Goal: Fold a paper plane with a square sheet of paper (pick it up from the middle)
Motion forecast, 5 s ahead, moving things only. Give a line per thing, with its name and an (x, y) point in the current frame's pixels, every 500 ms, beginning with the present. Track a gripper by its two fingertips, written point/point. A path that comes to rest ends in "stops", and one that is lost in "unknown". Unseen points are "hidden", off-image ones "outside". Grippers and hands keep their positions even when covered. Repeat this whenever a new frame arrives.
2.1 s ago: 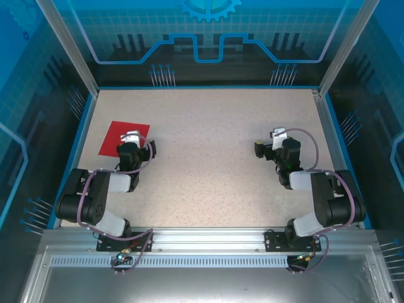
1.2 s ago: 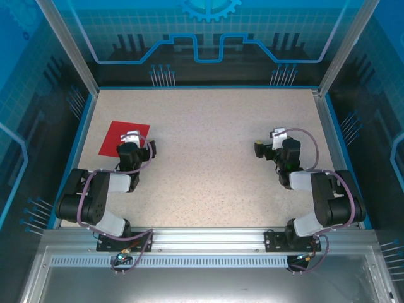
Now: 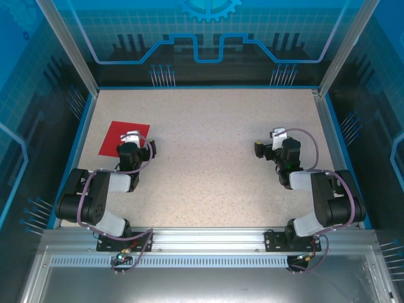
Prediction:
red square paper sheet: (125, 140) (125, 140) (125, 140) (125, 140) (126, 140) (138, 142) (174, 148) (189, 153) (189, 153) (194, 155) (202, 158)
robot's left gripper: (127, 144)/(149, 141) (128, 143)/(150, 141) (127, 131)/(147, 124) (140, 136)/(158, 127) (134, 149)/(150, 137) (148, 152)/(163, 139) (191, 162)/(206, 150) (192, 161)/(209, 150) (144, 159)/(163, 148) (137, 160)/(158, 152) (138, 160)/(159, 153)
robot's right gripper: (259, 142)/(280, 138) (259, 142)/(280, 138) (267, 130)/(290, 130) (239, 149)/(255, 148) (234, 152)/(250, 150) (237, 154)/(254, 155) (237, 159)/(253, 162) (232, 162)/(247, 164) (189, 155)/(203, 156) (179, 157)/(193, 158) (192, 169)/(205, 168)

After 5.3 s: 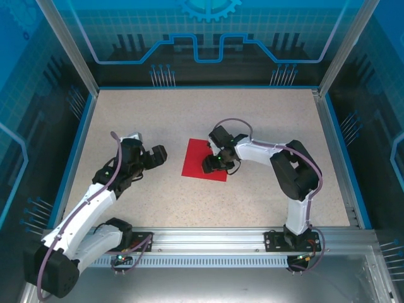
red square paper sheet: (207, 159) (208, 159) (211, 162) (213, 165) stops
robot's left gripper: (141, 158)/(161, 151) (141, 158)/(162, 151) (141, 155)/(162, 149) (148, 159)/(168, 152) (155, 155)/(174, 149) (157, 157)/(176, 152) stops
robot's right gripper: (207, 170)/(218, 168) (191, 164)/(203, 163) (198, 175)/(209, 173) (202, 165)/(224, 162) (204, 157)/(226, 157) (201, 163)/(222, 162) (201, 166)/(221, 165) (204, 166)/(222, 165) (206, 166)/(221, 165) (201, 163)/(221, 162) (201, 165)/(221, 164)

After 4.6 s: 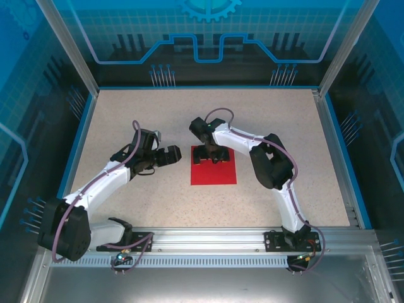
red square paper sheet: (213, 165) (213, 165) (213, 165) (213, 165) (210, 163) (199, 157) (199, 158) (206, 165) (211, 166) stops
robot's left gripper: (158, 159)/(178, 154) (158, 159)/(178, 154) (159, 160)/(178, 155) (159, 160)/(178, 155) (159, 160)/(178, 154) (159, 160)/(178, 155) (164, 157)/(182, 152) (180, 166)/(194, 159) (198, 167)/(204, 164) (206, 163)/(206, 162) (213, 160)/(214, 160)
robot's right gripper: (200, 163)/(221, 161) (202, 166)/(221, 164) (204, 165)/(220, 164) (205, 164)/(218, 163) (207, 164)/(215, 163) (200, 157)/(207, 157) (205, 160)/(212, 163) (208, 163)/(217, 168) (214, 165)/(225, 170) (216, 164)/(228, 171) (227, 157)/(241, 162)

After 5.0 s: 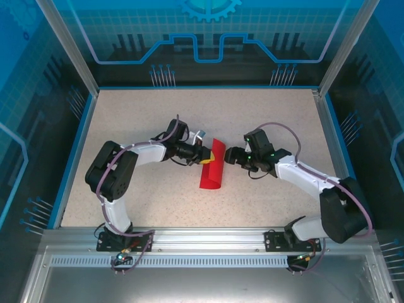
robot's left gripper: (213, 160)/(214, 159) (210, 163)/(210, 163) (208, 164)/(208, 164) (195, 156)/(204, 153) (185, 156)/(195, 153) (185, 156)/(195, 153) (185, 156)/(195, 153) (185, 156)/(195, 153) (185, 156)/(195, 154) (187, 157)/(195, 155) (198, 162)/(199, 162)
robot's right gripper: (227, 157)/(241, 162) (219, 164)/(230, 168) (219, 167)/(227, 170) (218, 166)/(226, 170) (215, 168)/(224, 170) (218, 170)/(227, 172) stops

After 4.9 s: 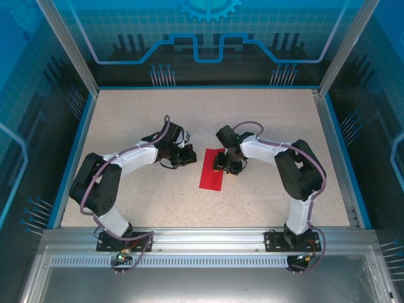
robot's left gripper: (196, 161)/(196, 161) (206, 165)/(206, 165) (207, 168)/(207, 168) stops
robot's right gripper: (217, 170)/(228, 173) (218, 170)/(228, 173) (218, 170)/(228, 173) (216, 170)/(228, 172) (218, 161)/(220, 162) (216, 167)/(216, 167) (220, 172)/(220, 172) (220, 172)/(220, 172) (218, 176)/(218, 176) (216, 175)/(216, 175) (216, 181)/(216, 181)

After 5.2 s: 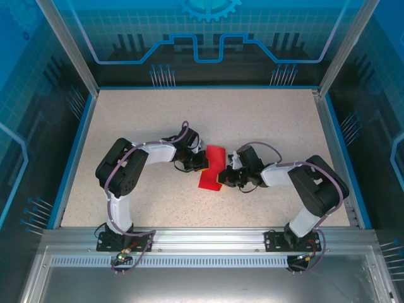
robot's right gripper: (217, 181)/(217, 181) (217, 185)/(217, 185) (216, 187)/(216, 187) (218, 188)/(218, 188) (220, 169)/(220, 169) (221, 170)/(221, 170) (221, 168)/(221, 168) (222, 162)/(222, 162) (222, 162)/(222, 162) (222, 157)/(222, 157) (223, 156)/(223, 156)

